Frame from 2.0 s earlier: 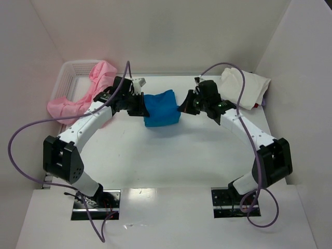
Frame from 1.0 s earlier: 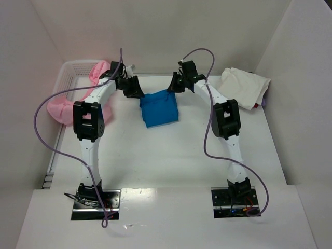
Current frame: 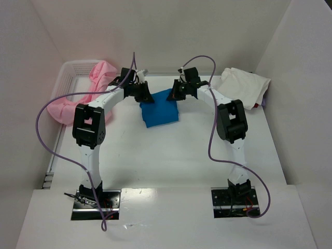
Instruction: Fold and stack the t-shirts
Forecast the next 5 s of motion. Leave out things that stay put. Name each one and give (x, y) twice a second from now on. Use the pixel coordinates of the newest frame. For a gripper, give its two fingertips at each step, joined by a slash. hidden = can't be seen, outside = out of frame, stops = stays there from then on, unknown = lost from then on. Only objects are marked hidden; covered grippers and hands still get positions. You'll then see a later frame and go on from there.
blue folded t-shirt: (159, 108) (159, 108) (157, 107) (156, 106) (156, 105) (156, 105) (156, 105) (156, 105) (156, 105) (154, 104) (156, 100)
robot's left gripper: (154, 102)/(154, 102) (150, 100)/(150, 100) (147, 96)/(147, 96) (144, 97)/(145, 96) (134, 89)/(145, 88) (128, 97)/(143, 96) (127, 109)/(142, 108) (126, 109)/(141, 108) (125, 109)/(140, 108) stops
robot's right gripper: (167, 99)/(167, 99) (159, 94)/(159, 94) (161, 94)/(161, 94) (170, 92)/(170, 92) (175, 83)/(178, 83) (173, 92)/(185, 94) (168, 100)/(179, 103) (163, 99)/(174, 102) (159, 99)/(169, 102) (164, 102)/(164, 102) (171, 87)/(171, 87)

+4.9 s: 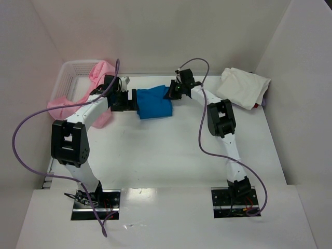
blue folded t-shirt: (154, 103) (175, 85) (200, 75) (212, 78) (228, 72) (234, 73) (241, 76) (242, 80) stops
robot's right gripper: (164, 98)/(164, 98) (182, 75)/(182, 75) (205, 69)/(205, 69) (220, 71)/(220, 71) (237, 65)/(237, 65) (247, 67)/(247, 67) (254, 71)/(254, 71) (249, 72)/(265, 77) (240, 67)/(247, 69) (247, 81)/(247, 81) (253, 86)/(253, 86)

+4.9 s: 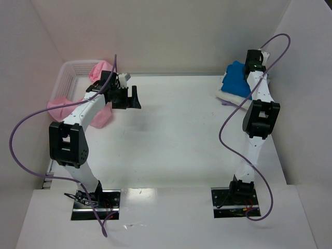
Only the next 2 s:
robot's left gripper: (127, 108)/(140, 107) (127, 110)/(141, 110) (129, 113)/(142, 112) (128, 100)/(141, 100) (116, 99)/(132, 101)
robot's right gripper: (253, 82)/(253, 82) (253, 89)/(253, 89) (252, 86)/(254, 87) (225, 56)/(243, 60) (240, 67)/(258, 76)

